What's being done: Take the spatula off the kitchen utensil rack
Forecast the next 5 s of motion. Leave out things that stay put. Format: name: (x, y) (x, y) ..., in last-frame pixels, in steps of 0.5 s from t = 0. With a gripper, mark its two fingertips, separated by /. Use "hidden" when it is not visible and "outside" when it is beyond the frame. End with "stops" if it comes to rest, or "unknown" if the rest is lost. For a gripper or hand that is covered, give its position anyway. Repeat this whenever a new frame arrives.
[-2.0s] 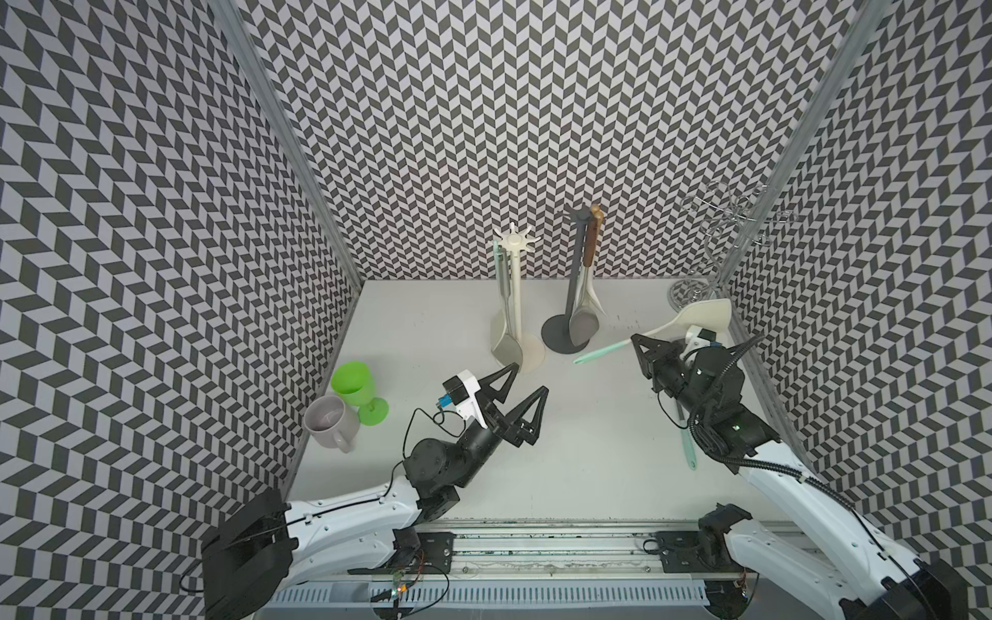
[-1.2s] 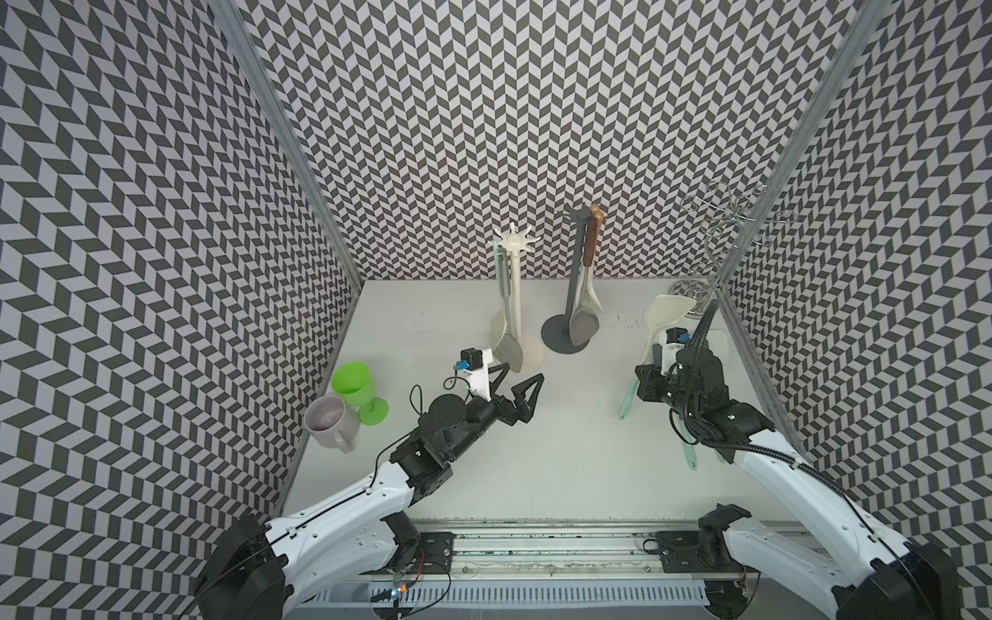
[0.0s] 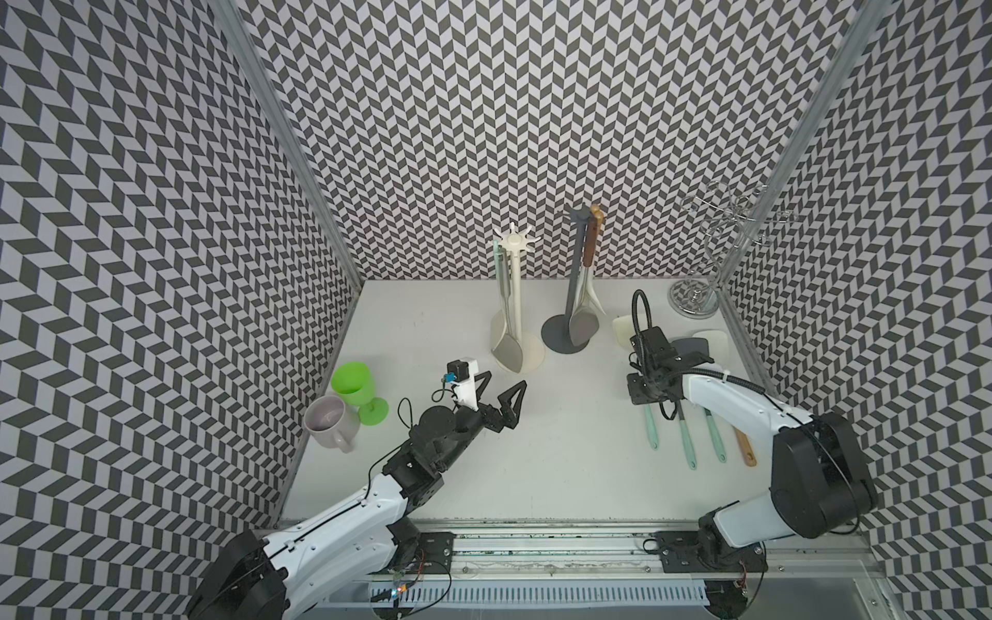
cream spatula with mint handle: (637, 380) (645, 399) (647, 405) stops
robot's right gripper: (643, 391)/(647, 391) (647, 410)/(651, 410) (651, 419)/(655, 419) (652, 419)/(655, 419) (652, 414)/(666, 414) (638, 403)/(659, 404) (626, 376)/(662, 381) (606, 399)/(636, 401) (601, 407)/(625, 403) (601, 404)/(623, 394) (601, 404)/(624, 392)

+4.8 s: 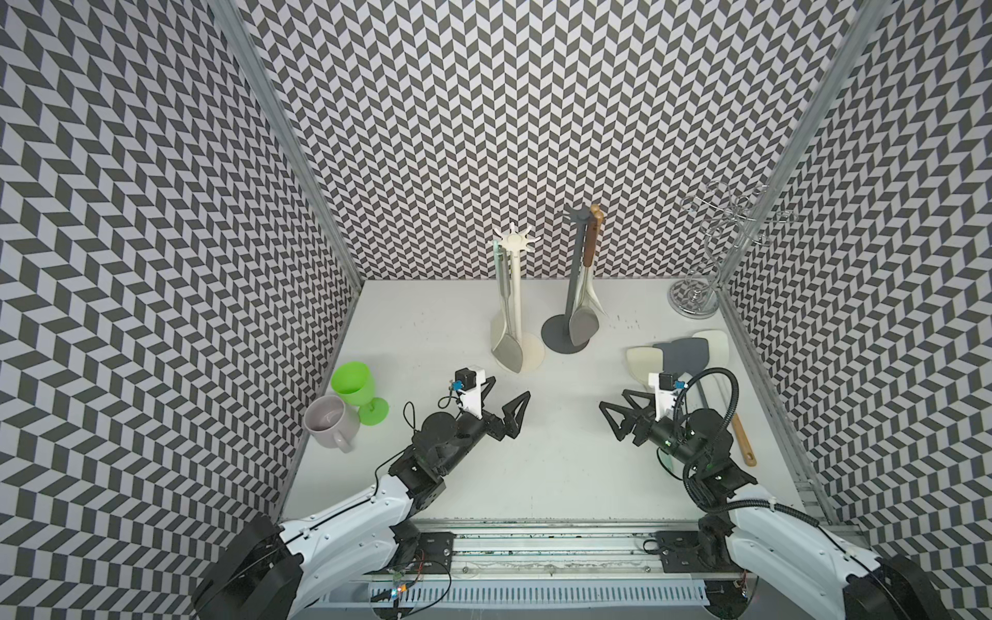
robot's left gripper: (496, 379)/(529, 394) (486, 374)/(521, 387) (471, 372)/(507, 379) (463, 373)/(497, 374) (466, 372)/(496, 375) (468, 373)/(495, 385) stops
robot's right gripper: (600, 404)/(622, 393) (603, 402)/(626, 389) (602, 364)/(628, 357) (603, 340)/(631, 338) (598, 321)/(621, 315) (589, 290)/(608, 284) (579, 272)/(593, 265) (576, 254)/(589, 247) (579, 251)/(588, 246) (581, 253)/(587, 249) (592, 258)/(600, 255)

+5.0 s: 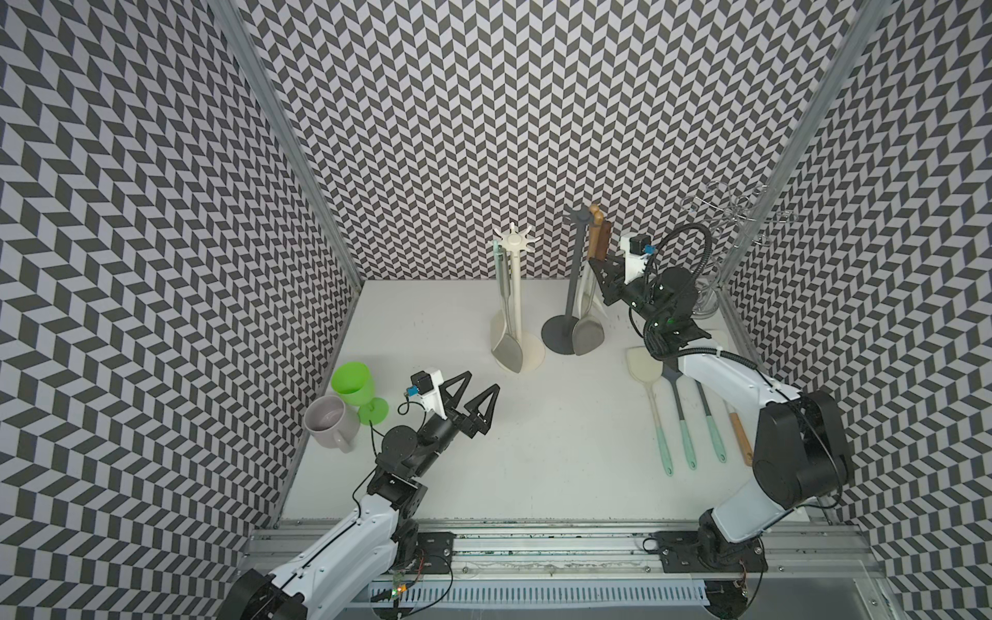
steel spatula with dark wooden handle: (594, 288) (601, 299) (563, 355) (558, 407) (553, 417) (547, 423) (545, 425) (546, 422) (548, 418) (547, 413) (541, 383)
robot's left gripper: (471, 374)/(498, 387) (473, 374)/(500, 388) (473, 375)/(500, 392) (475, 375)/(499, 392) (486, 381)/(494, 386) (487, 379)/(492, 383) (477, 375)/(482, 377) (477, 372)/(482, 374) (476, 372)/(481, 375) (477, 374)/(483, 377) (485, 380)/(490, 384)
robot's right gripper: (592, 258)/(600, 255) (591, 269)/(600, 264) (539, 332)/(546, 324) (514, 396)/(518, 385) (501, 413)/(505, 402) (500, 412)/(506, 397) (504, 412)/(535, 379) (522, 424)/(535, 437) (531, 402)/(531, 432) (524, 395)/(522, 411) (533, 380)/(532, 384)

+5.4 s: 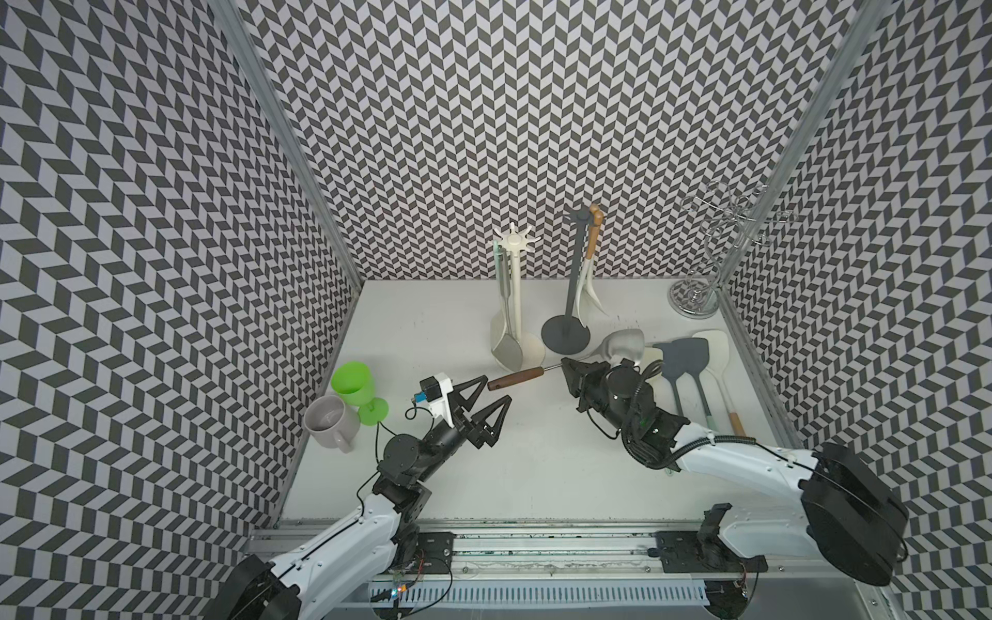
steel spatula with dark wooden handle: (569, 361) (607, 368) (613, 391) (616, 406) stops
cream utensil rack: (518, 299) (518, 299) (518, 299) (518, 299) (518, 299) (518, 299) (518, 299) (518, 299) (518, 299) (507, 298) (489, 295)
robot's left gripper: (487, 378)/(509, 397) (480, 372)/(506, 388) (478, 373)/(506, 387) (477, 372)/(504, 386) (476, 372)/(504, 386) (476, 372)/(504, 386) (459, 370)/(488, 384) (467, 377)/(497, 381) (455, 371)/(482, 371) stops
robot's right gripper: (564, 359)/(563, 362) (608, 360)/(610, 362) (611, 395)/(614, 395) (618, 408)/(621, 408) (617, 410)/(621, 410) (606, 409)/(633, 410) (591, 392)/(622, 390) (565, 369)/(580, 365) (534, 347)/(544, 345) (515, 351)/(523, 350) (497, 342)/(504, 340)

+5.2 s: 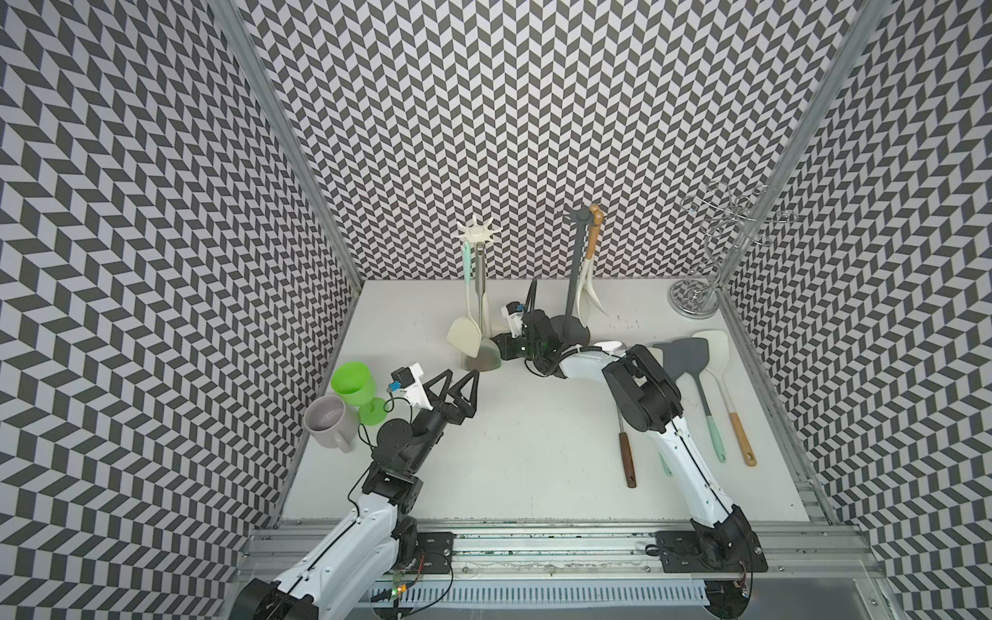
robot's left gripper: (452, 371)/(477, 372) (451, 371)/(476, 372) (451, 371)/(477, 373) (453, 372)/(478, 374) (455, 372)/(480, 375) (462, 375)/(488, 380) (478, 374)/(505, 383) (511, 373)/(539, 386) (503, 368)/(533, 382) (492, 368)/(524, 380) (492, 367)/(523, 380)
robot's right gripper: (486, 342)/(493, 341) (473, 347)/(481, 346) (487, 353)/(499, 351) (489, 354)/(502, 352) (493, 362)/(510, 359) (504, 359)/(524, 356) (539, 358)/(560, 355) (590, 298)/(607, 297) (598, 283)/(610, 282) (587, 277)/(597, 275) (581, 277)/(592, 274)

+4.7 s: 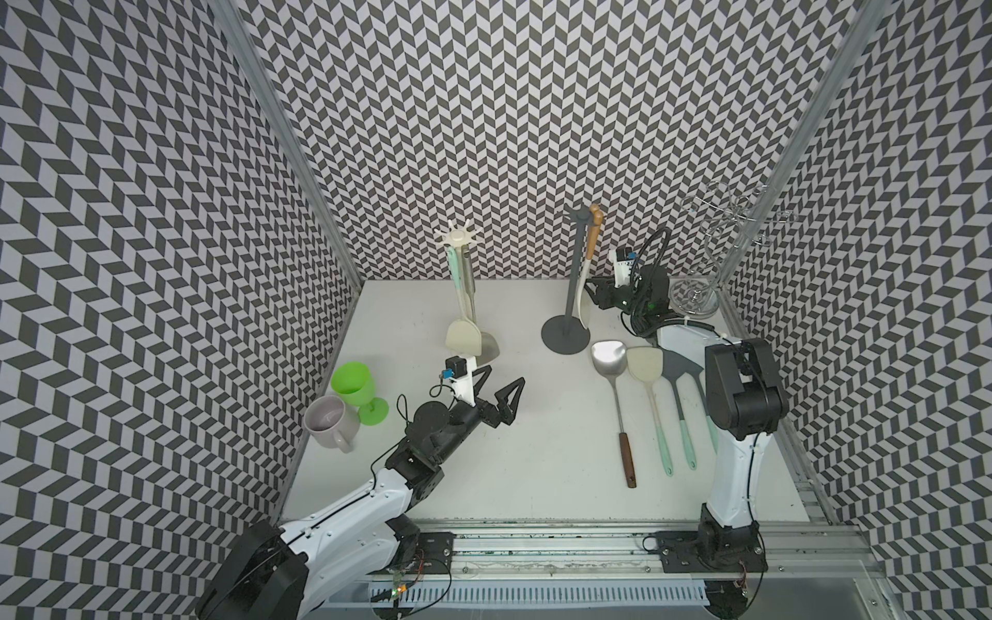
cream spatula with light wooden handle: (592, 265) (590, 265) (592, 264) (595, 262) (600, 259) (611, 254) (627, 256) (632, 269) (630, 288) (613, 312) (599, 336)
robot's right gripper: (584, 280)/(593, 278) (580, 270)/(592, 267) (577, 259)/(585, 255) (582, 260)/(586, 258) (590, 261)/(594, 259) (601, 253)/(606, 253) (616, 254)/(621, 255) (623, 278)/(628, 279) (618, 291)/(622, 292) (601, 316)/(606, 316) (585, 343)/(590, 342)

